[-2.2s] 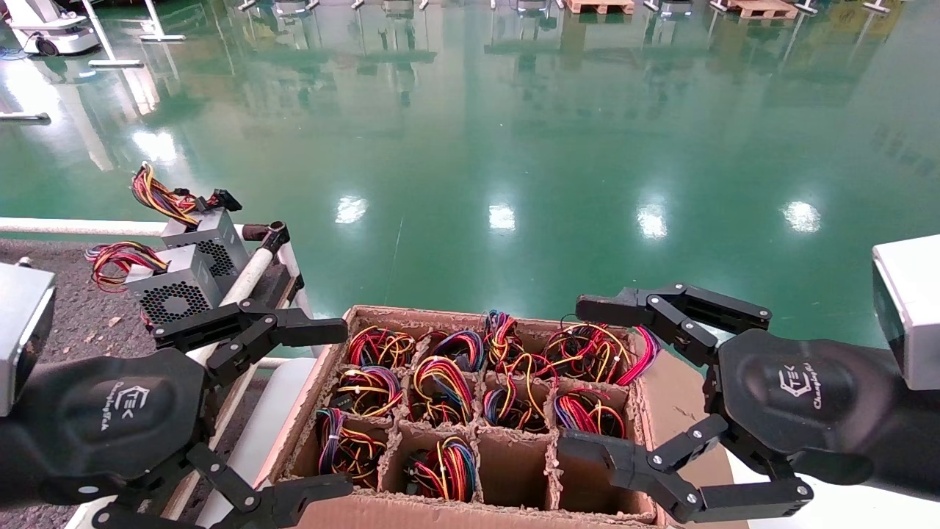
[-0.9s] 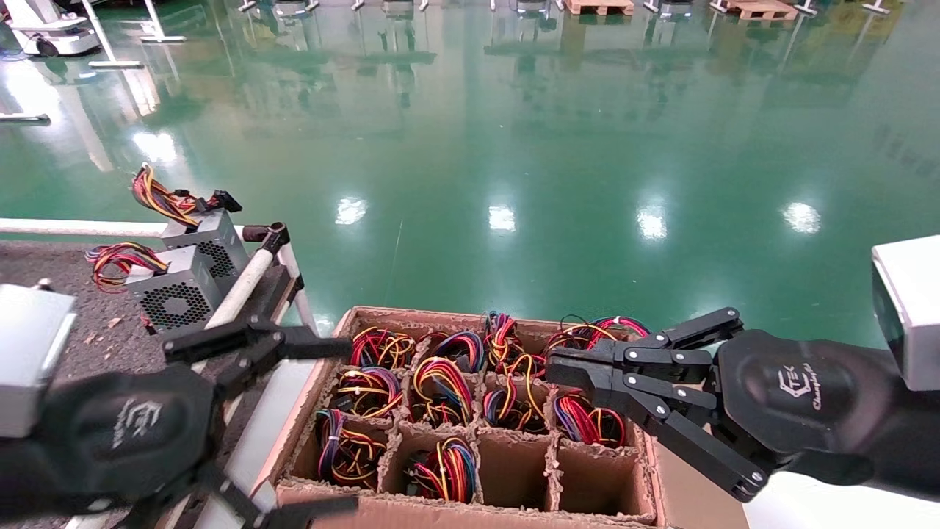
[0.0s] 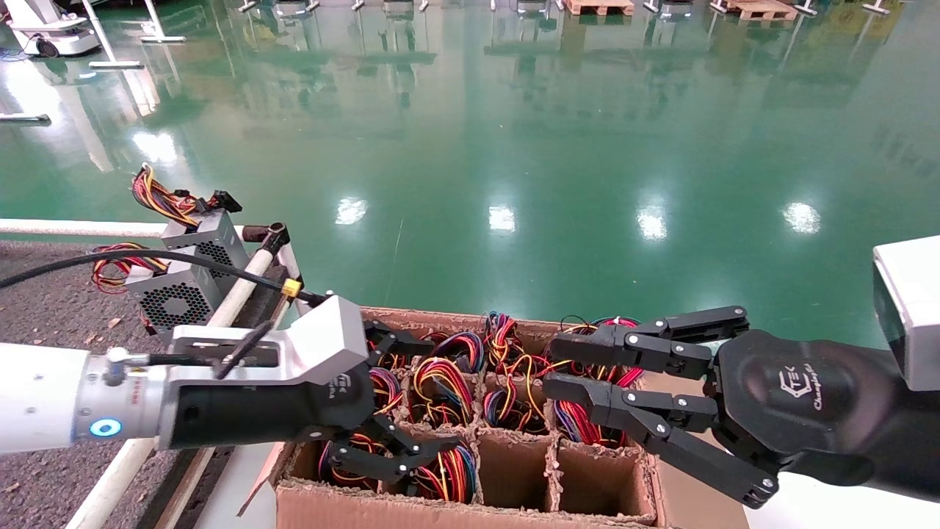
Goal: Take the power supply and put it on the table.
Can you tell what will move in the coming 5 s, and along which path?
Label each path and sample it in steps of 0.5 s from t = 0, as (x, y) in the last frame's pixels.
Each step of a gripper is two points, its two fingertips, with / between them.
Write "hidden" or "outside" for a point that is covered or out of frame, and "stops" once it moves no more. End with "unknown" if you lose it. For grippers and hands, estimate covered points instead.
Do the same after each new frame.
grey power supply with coloured cables: (438, 482) (438, 482) (438, 482) (438, 482) (438, 482) (438, 482) (435, 474) (432, 464) (429, 455) (414, 377) (371, 252)
robot's left gripper: (466, 414)/(450, 338) (476, 407)/(459, 334) (472, 460)/(453, 390) (477, 470)/(453, 408) (490, 471)/(466, 418) (484, 459)/(469, 428) (478, 449)/(473, 439) (478, 411)/(476, 409) (465, 344)/(463, 343) (432, 200)/(431, 199) (362, 7)/(360, 7)
robot's right gripper: (593, 356)/(595, 340) (597, 377)/(602, 323) (608, 402)/(615, 307) (614, 411)/(621, 302) stops

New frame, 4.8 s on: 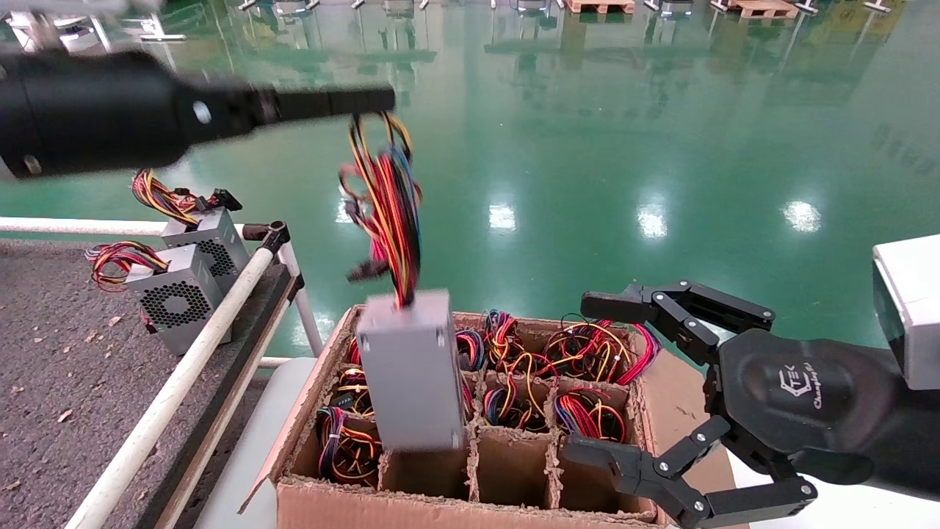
grey power supply with coloured cables: (402, 320) (323, 150) (181, 106) (127, 146) (74, 187) (21, 228) (54, 224) (92, 237) stops
robot's left gripper: (396, 85)/(395, 84) outside outside outside outside outside outside (42, 101)/(38, 100) (56, 84)/(52, 82) (58, 69)/(54, 67) (58, 75)/(53, 74)

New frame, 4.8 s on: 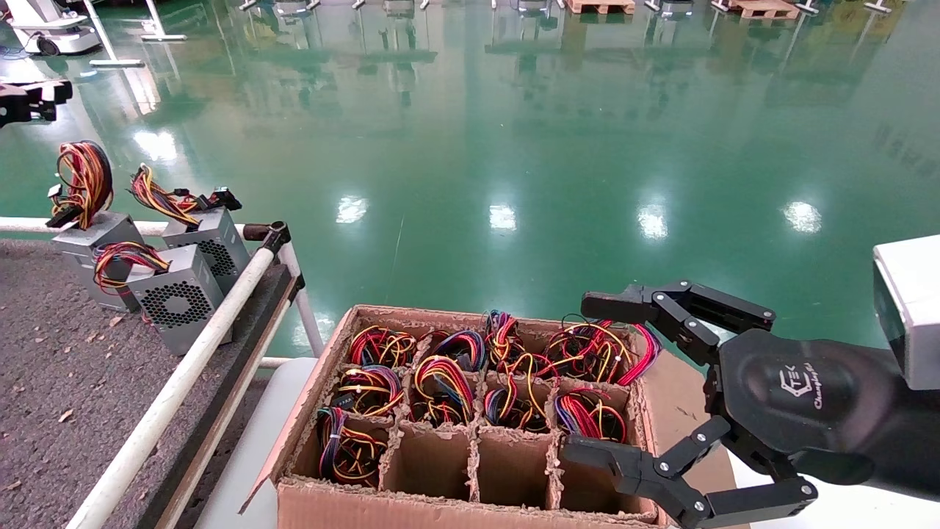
robot's left gripper: (59, 74)/(54, 73) (61, 65)/(47, 61) outside outside outside (256, 84)/(206, 44) (331, 259)/(304, 186) (354, 468)/(354, 342) (354, 460)/(353, 336) (354, 447)/(351, 327) (354, 444)/(350, 324)

